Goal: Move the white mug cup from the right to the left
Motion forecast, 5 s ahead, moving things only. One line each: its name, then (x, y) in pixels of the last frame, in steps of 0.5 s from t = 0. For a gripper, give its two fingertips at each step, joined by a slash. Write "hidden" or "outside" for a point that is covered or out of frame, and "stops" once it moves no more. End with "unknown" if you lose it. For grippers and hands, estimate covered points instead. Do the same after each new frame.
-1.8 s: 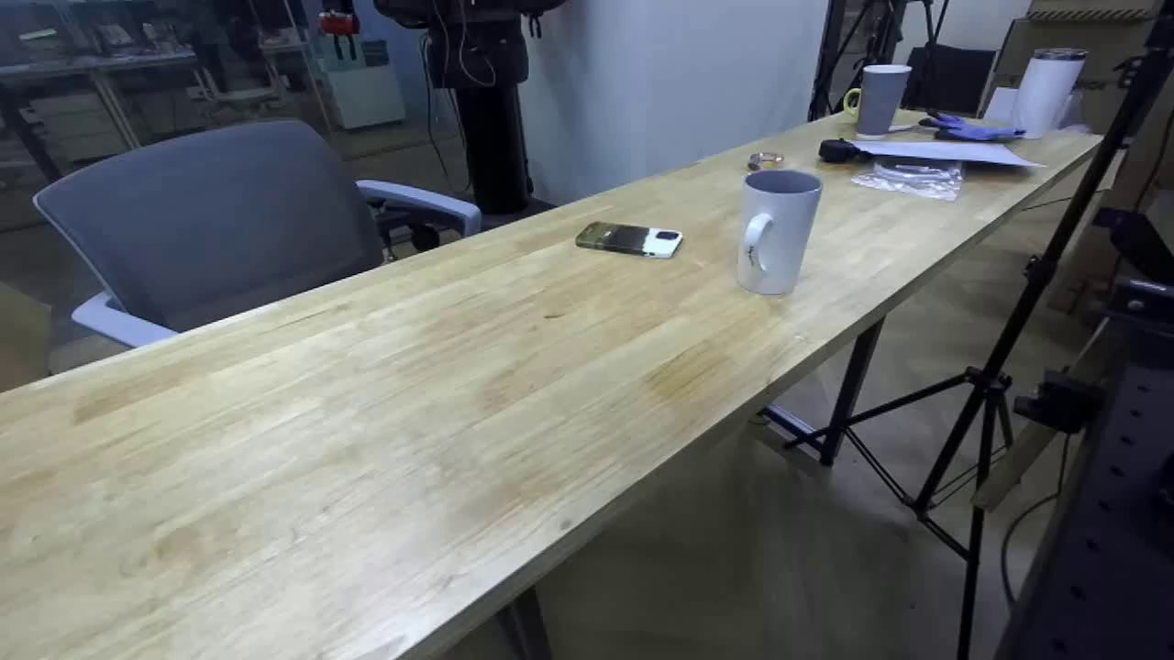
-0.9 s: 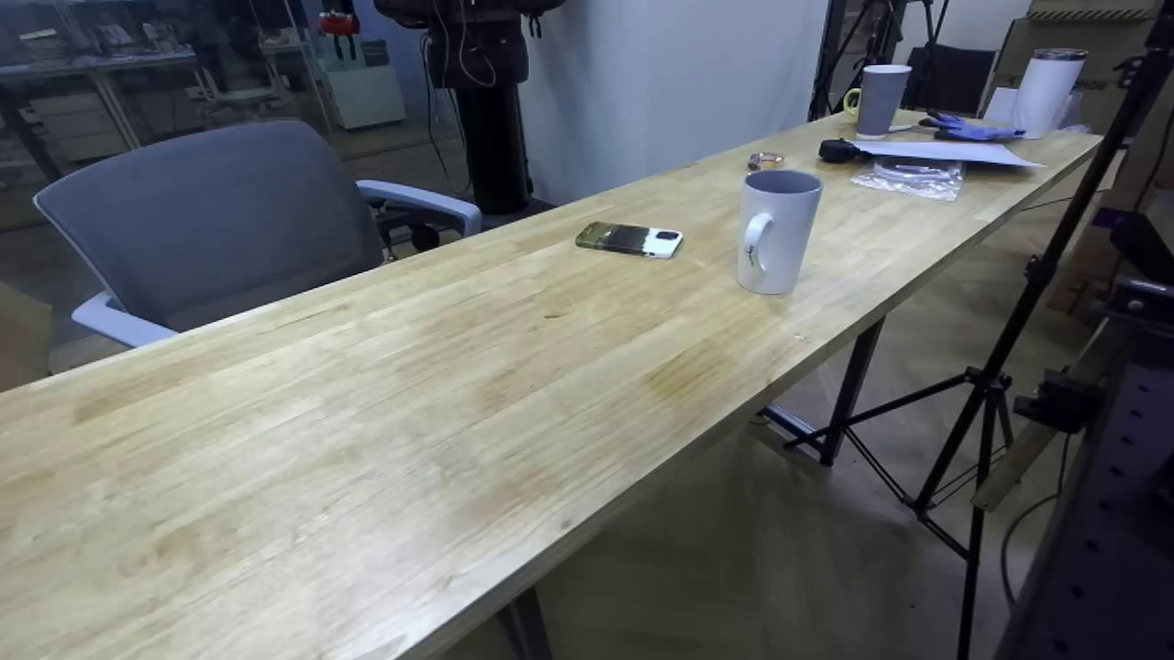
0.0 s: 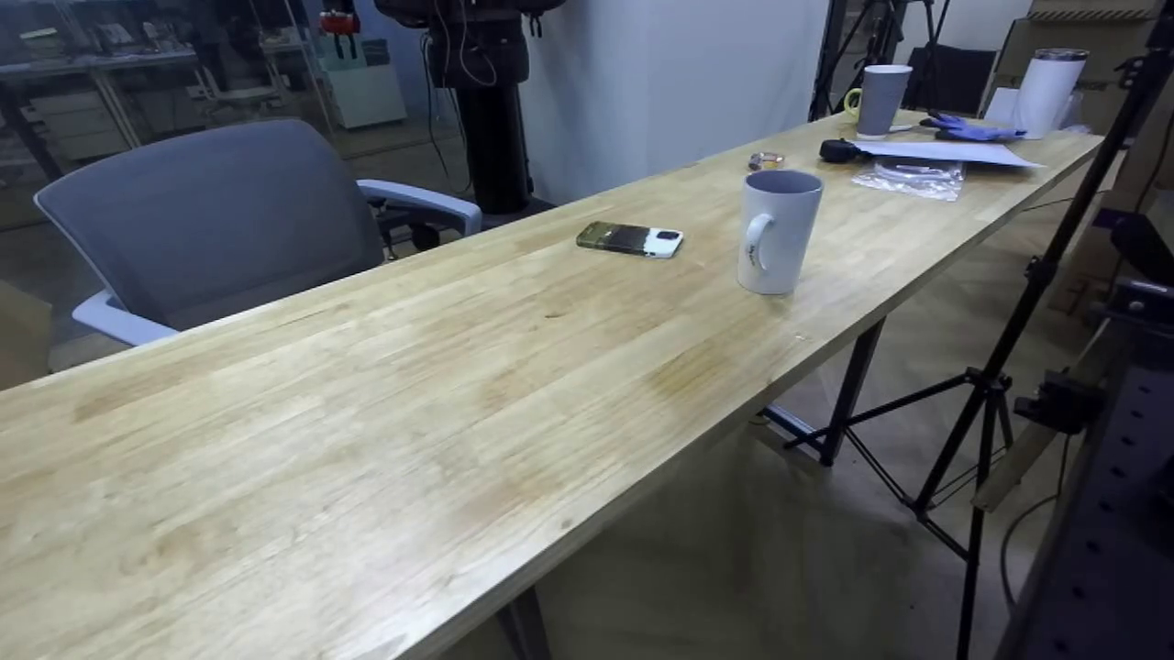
gripper: outside outside outside outside outside outside outside (879, 27)/(787, 38) (874, 78)/(791, 90) (890, 108)/(806, 119) (902, 134)/(818, 146)

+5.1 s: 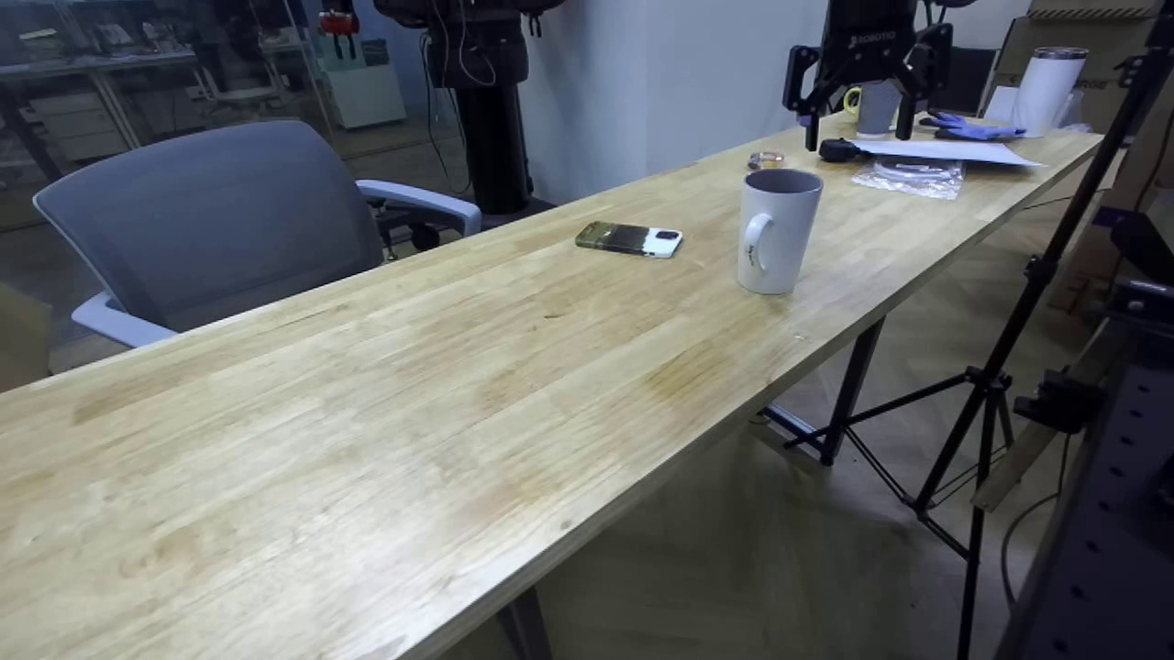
white mug: (776, 231) (776, 231) (775, 230) (768, 227) (751, 222) (743, 220) stops
gripper: (899, 138)/(815, 150) (878, 153)/(797, 164) (854, 169)/(775, 181) (829, 179)/(752, 190) (810, 176)/(734, 181) (803, 177)/(727, 176) (800, 177)/(725, 172) (799, 195)/(725, 192) (799, 194)/(726, 191) (801, 198)/(728, 195) (796, 223)/(747, 221)

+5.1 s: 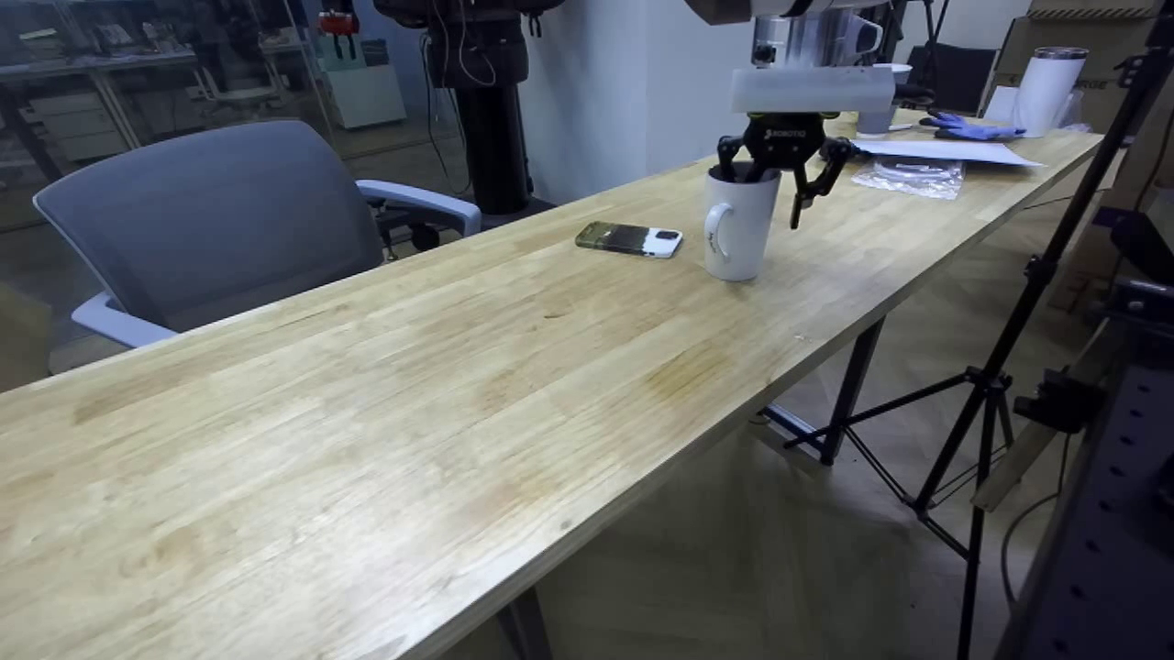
white mug: (739, 220) (737, 216) (734, 213) (705, 187) (670, 188) (648, 207) (642, 226) (648, 233) (655, 231) stops
gripper: (794, 225)/(750, 224) (776, 228)/(768, 228) (768, 221)/(762, 221) (740, 190)/(734, 190) (703, 196)/(696, 196) (680, 213)/(673, 213) (679, 231)/(673, 231) (684, 236)/(677, 237) (704, 222)/(667, 226) (722, 206)/(654, 215) (709, 186)/(639, 197)

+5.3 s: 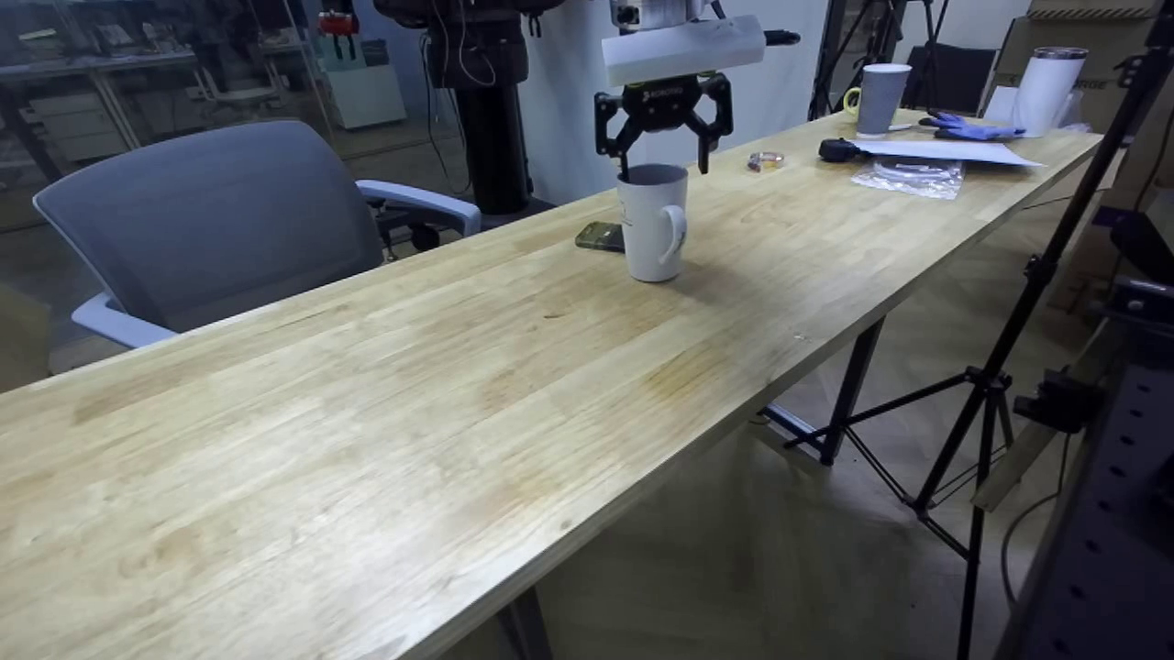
gripper: (700, 172)/(630, 183) (692, 146)/(622, 157) (683, 108)/(611, 116) (668, 129)/(594, 135) (664, 153)/(589, 158) (683, 172)/(610, 177) (694, 181)/(623, 188) (688, 167)/(618, 178) (671, 174)/(600, 190) (649, 208)/(579, 223) (643, 223)/(606, 229)

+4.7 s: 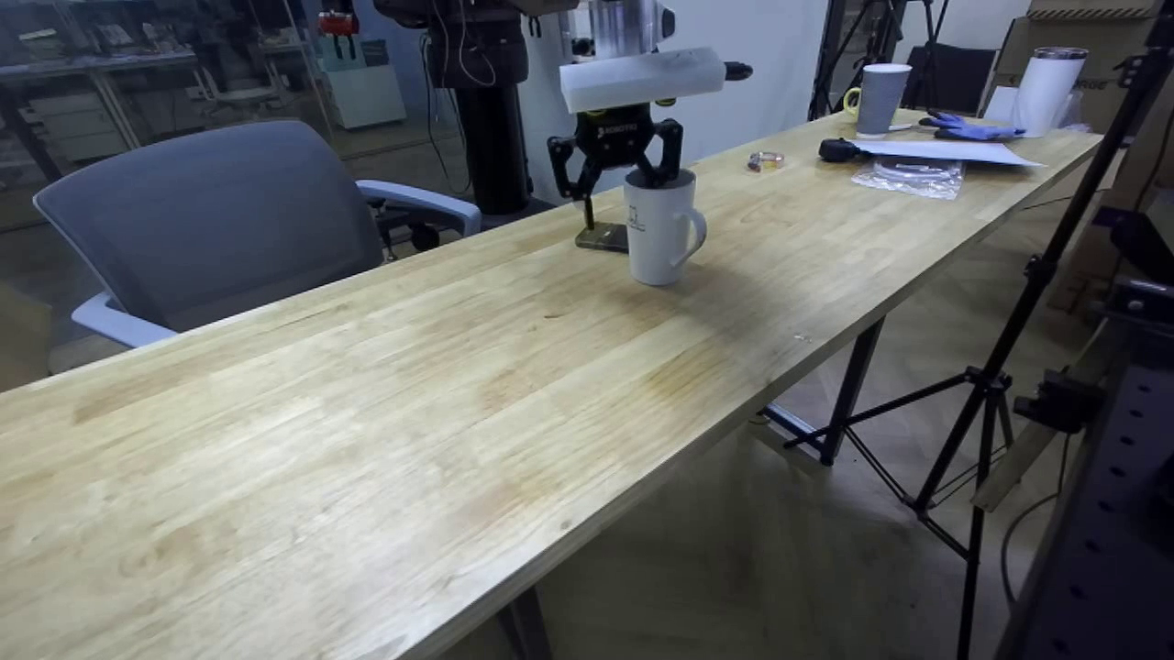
white mug: (660, 226) (662, 229) (658, 229) (649, 205) (627, 191) (570, 203) (524, 218) (505, 245) (510, 268) stops
gripper: (649, 217)/(593, 227) (636, 226)/(616, 228) (632, 226)/(624, 227) (631, 187)/(624, 187) (603, 186)/(596, 187) (538, 194)/(530, 195) (490, 209)/(481, 210) (473, 243)/(464, 245) (481, 275)/(473, 277) (491, 272)/(463, 279) (512, 253)/(444, 274)

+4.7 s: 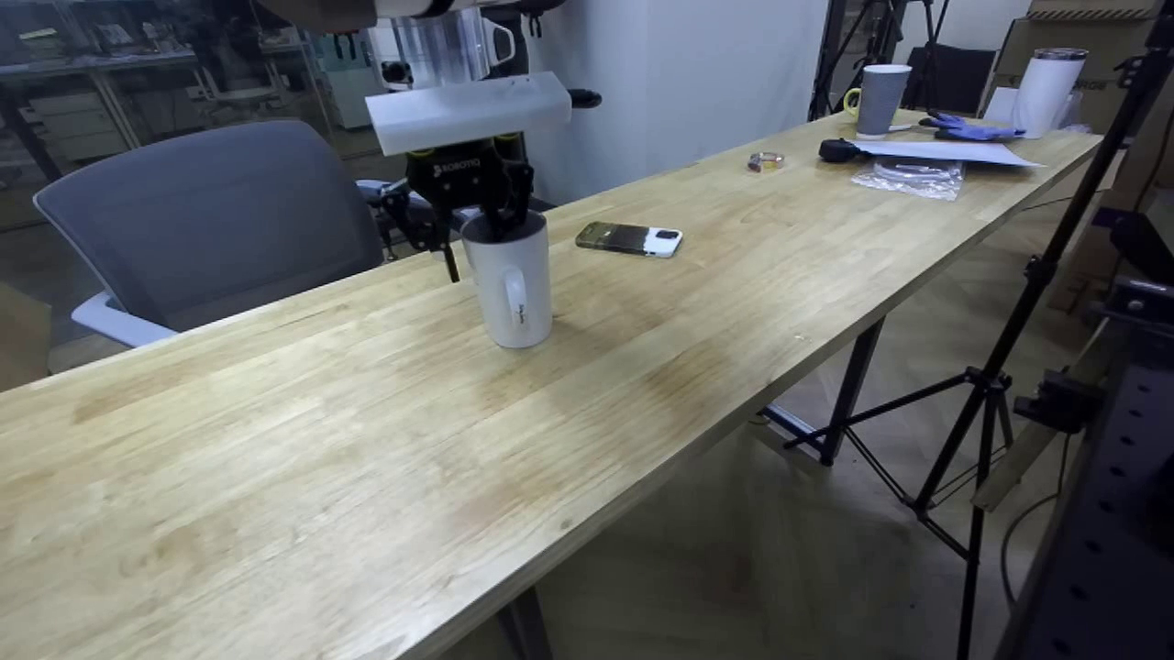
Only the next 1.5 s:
gripper: (498, 266)/(457, 277) (516, 246)/(436, 272) (516, 229)/(436, 257) (509, 189)/(427, 214)

